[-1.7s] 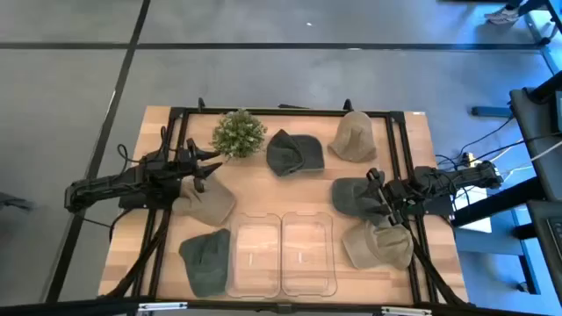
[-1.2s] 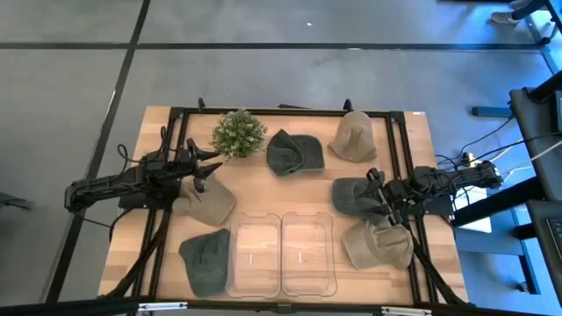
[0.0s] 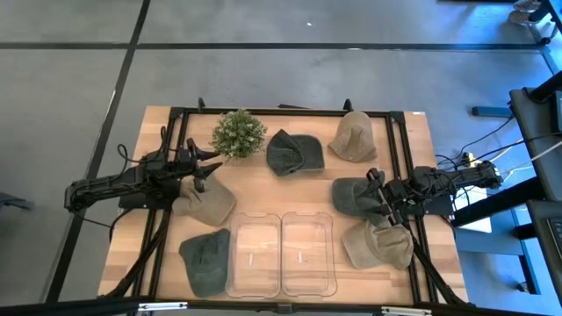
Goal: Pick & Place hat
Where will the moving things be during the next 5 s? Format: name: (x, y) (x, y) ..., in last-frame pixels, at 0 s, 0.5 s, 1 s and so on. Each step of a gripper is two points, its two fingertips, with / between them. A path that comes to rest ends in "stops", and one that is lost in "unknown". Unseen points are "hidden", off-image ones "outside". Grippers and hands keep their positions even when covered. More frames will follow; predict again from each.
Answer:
robot's right gripper: (361, 211)/(355, 199) (361, 211)/(355, 199) (361, 186)/(358, 174) (360, 161)/(363, 150) (367, 148)/(372, 139) (358, 145)/(365, 138) (351, 161)/(358, 154) (349, 167)/(355, 160) (347, 160)/(353, 153) stops

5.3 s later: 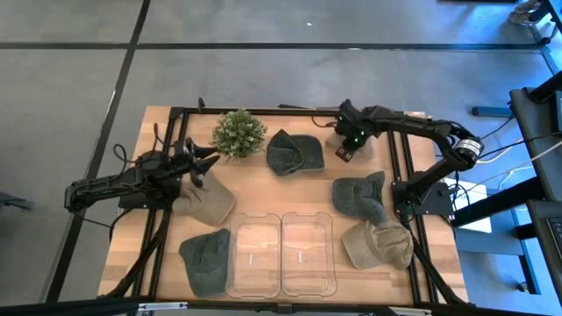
tan baseball cap: (350, 140) (329, 128) (307, 117) (292, 117) (292, 102) (292, 85) (293, 81) (293, 79) (288, 83) (283, 88) (284, 88)
robot's left gripper: (219, 149)/(220, 156) (199, 132)/(199, 140) (217, 125)/(218, 135) (272, 115)/(274, 125) (281, 117)/(285, 129) (281, 117)/(286, 132) (279, 115)/(287, 130) (283, 112)/(294, 126) (284, 105)/(296, 119) (285, 106)/(295, 117) (289, 110)/(290, 111)
robot's right gripper: (347, 148)/(349, 146) (333, 117)/(334, 115) (317, 101)/(318, 100) (300, 104)/(301, 102) (299, 90)/(300, 88) (303, 72)/(303, 70) (306, 65)/(306, 63) (303, 68)/(303, 66) (301, 71)/(301, 69) (292, 77)/(293, 76) (292, 78)/(292, 76)

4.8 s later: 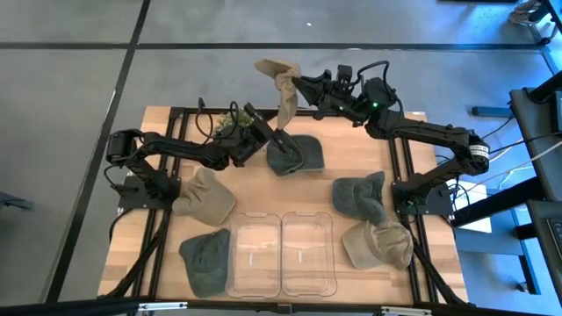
tan baseball cap: (283, 87) (286, 90) (300, 103) (301, 124) (300, 142) (300, 143) (299, 144) (299, 145) (299, 145) (299, 146) (300, 175)
robot's left gripper: (287, 108)/(291, 112) (291, 112)/(291, 112) (300, 128)/(300, 128) (290, 157)/(289, 157) (286, 162)/(286, 163) (286, 163)/(286, 163) (286, 163)/(286, 163) (286, 162)/(286, 163) (287, 157)/(287, 159) (278, 144)/(277, 150) (251, 134)/(250, 141)
robot's right gripper: (292, 77)/(293, 76) (288, 89)/(288, 86) (306, 103)/(303, 90) (328, 109)/(326, 94) (318, 120)/(315, 104) (307, 126)/(304, 112) (305, 137)/(301, 126) (304, 129)/(303, 124) (307, 129)/(306, 127) (307, 130)/(307, 128) (307, 161)/(308, 159)

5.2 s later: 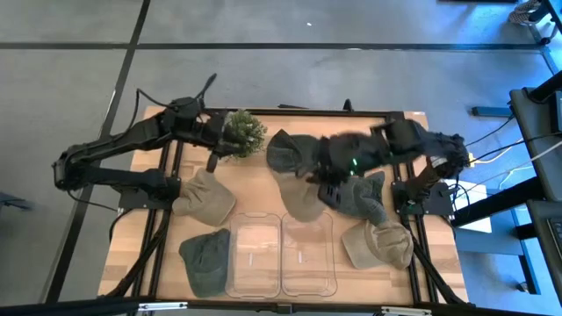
tan baseball cap: (300, 193) (299, 222) (303, 225) (297, 238) (305, 234) (304, 231) (304, 229) stops
robot's left gripper: (248, 146)/(247, 152) (248, 166)/(246, 173) (247, 173)/(244, 179) (247, 172)/(245, 179) (250, 165)/(248, 172) (250, 164)/(248, 171) (250, 164)/(248, 171) (250, 164)/(248, 171) (250, 164)/(248, 171) (250, 165)/(248, 172) (258, 163)/(257, 169)
robot's right gripper: (308, 181)/(308, 179) (303, 217)/(304, 215) (309, 219)/(309, 217) (305, 228)/(306, 226) (310, 225)/(311, 224) (307, 222)/(308, 219) (306, 219)/(308, 215) (305, 220)/(308, 212) (314, 202)/(318, 194) (321, 194)/(325, 185) (325, 164)/(326, 155)

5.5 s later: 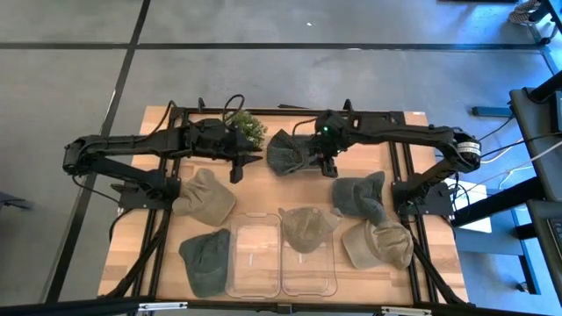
dark green baseball cap: (294, 153) (294, 153) (294, 153) (294, 154) (296, 150) (302, 129) stops
robot's left gripper: (263, 151)/(263, 158) (271, 152)/(271, 158) (277, 152)/(277, 158) (277, 152)/(278, 158) (277, 151)/(278, 157) (284, 134)/(285, 147) (282, 126)/(285, 140) (283, 128)/(285, 142) (283, 132)/(285, 144) (284, 134)/(285, 142) (284, 137)/(284, 139)
robot's right gripper: (309, 166)/(308, 158) (297, 167)/(296, 157) (299, 175)/(299, 161) (299, 177)/(300, 167) (299, 163)/(299, 162) (314, 135)/(314, 135) (315, 134)/(315, 134) (315, 136)/(315, 135) (317, 133)/(317, 133) stops

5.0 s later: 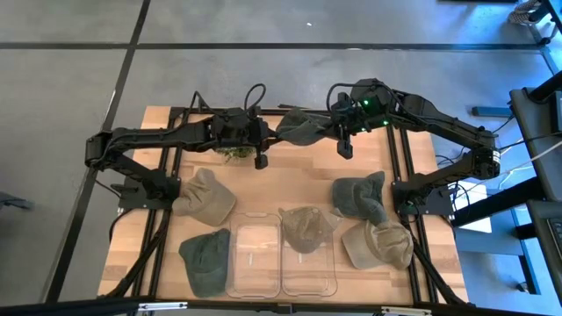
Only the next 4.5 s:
dark green baseball cap: (304, 127) (297, 129) (286, 153) (273, 193) (265, 221) (261, 226) (256, 228) (258, 232) (258, 233) (256, 237)
robot's left gripper: (284, 137)/(284, 139) (278, 134)/(278, 134) (266, 136)/(266, 136) (259, 173)/(259, 173) (253, 203)/(253, 203) (246, 224)/(246, 224) (238, 226)/(238, 226) (245, 227)/(245, 227) (248, 219)/(248, 221) (254, 201)/(252, 207)
robot's right gripper: (318, 132)/(318, 132) (317, 132)/(317, 129) (327, 120)/(328, 116) (328, 117)/(330, 113) (326, 119)/(327, 115) (320, 124)/(321, 121) (316, 133)/(318, 129) stops

